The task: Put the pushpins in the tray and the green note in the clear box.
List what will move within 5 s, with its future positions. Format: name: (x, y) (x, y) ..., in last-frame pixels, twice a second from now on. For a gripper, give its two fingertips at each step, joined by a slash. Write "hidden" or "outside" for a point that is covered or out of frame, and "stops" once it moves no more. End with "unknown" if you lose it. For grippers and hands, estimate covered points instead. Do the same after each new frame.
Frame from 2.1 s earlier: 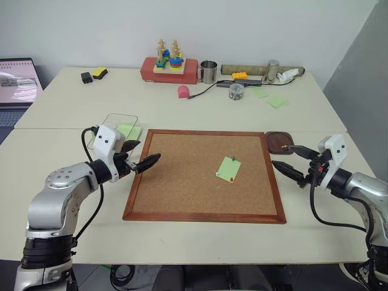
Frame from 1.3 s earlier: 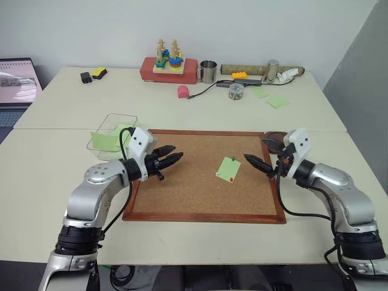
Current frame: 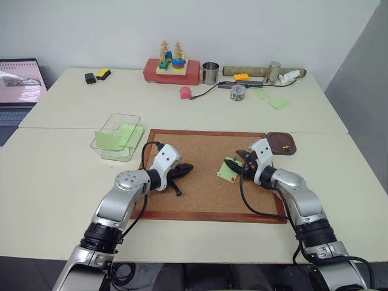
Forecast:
green pushpin: (233, 159) hidden hidden hidden hidden hidden hidden hidden (281, 136) stops
right gripper: (224, 159)/(235, 151) (228, 153)/(235, 148) (232, 146)/(236, 143) (243, 138)/(244, 136) (274, 129)/(276, 128) (274, 137)/(279, 135) (266, 140)/(280, 135) (243, 166)/(254, 152) (223, 186)/(233, 167) (222, 181)/(227, 172) (226, 173)/(227, 171)

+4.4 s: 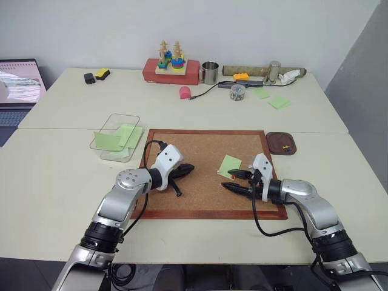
red pushpin: (232, 176) hidden hidden hidden hidden hidden hidden hidden hidden (279, 141) (279, 141)
right gripper: (221, 183)/(227, 172) (226, 175)/(227, 173) (224, 166)/(225, 164) (245, 138)/(246, 136) (278, 130)/(280, 129) (276, 139)/(280, 137) (254, 142)/(265, 135) (226, 158)/(241, 144) (214, 171)/(226, 156) (209, 176)/(215, 165) (212, 171)/(213, 169)

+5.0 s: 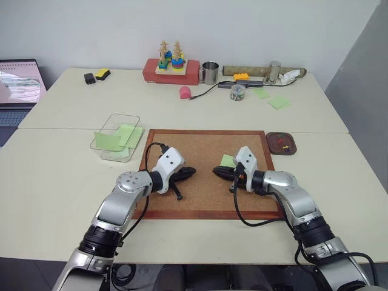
white pushpin: hidden hidden (224, 166) (220, 172) (211, 173) (208, 174) (208, 174) (210, 170) (215, 156) hidden hidden
green paper note: (229, 166) (227, 152) (234, 155) (230, 157) (221, 155) (217, 153) (217, 154) (214, 154) (209, 154) (219, 147) (224, 155)
left gripper: (195, 169)/(196, 171) (195, 169)/(196, 171) (197, 167)/(203, 170) (203, 154)/(208, 154) (211, 153)/(215, 151) (215, 154)/(219, 152) (219, 156)/(221, 155) (216, 157)/(217, 156) (210, 154)/(212, 154) (221, 148)/(222, 149) (226, 156)/(227, 157)
right gripper: (212, 171)/(213, 169) (209, 156)/(210, 155) (218, 166)/(219, 163) (216, 174)/(216, 171) (207, 176)/(208, 172) (204, 175)/(204, 172) (204, 176)/(204, 173) (206, 172)/(206, 169) (222, 151)/(222, 149) (267, 128)/(269, 126) (278, 137)/(283, 135)

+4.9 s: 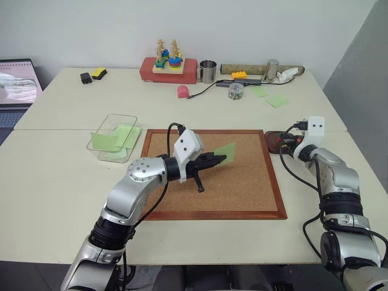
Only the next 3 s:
green paper note: (224, 155) (224, 155) (210, 147) (152, 119) (138, 126) (124, 134) (119, 137)
left gripper: (226, 156)/(227, 157) (226, 157)/(227, 158) (212, 148)/(212, 149) (154, 118)/(156, 118) (131, 119)/(141, 116) (108, 120)/(126, 114) (101, 116)/(129, 109)
right gripper: (279, 136)/(281, 135) (273, 135)/(287, 131) (258, 131)/(278, 123) (218, 143)/(232, 121) (209, 144)/(222, 121) (201, 146)/(213, 121) (201, 145)/(213, 121)

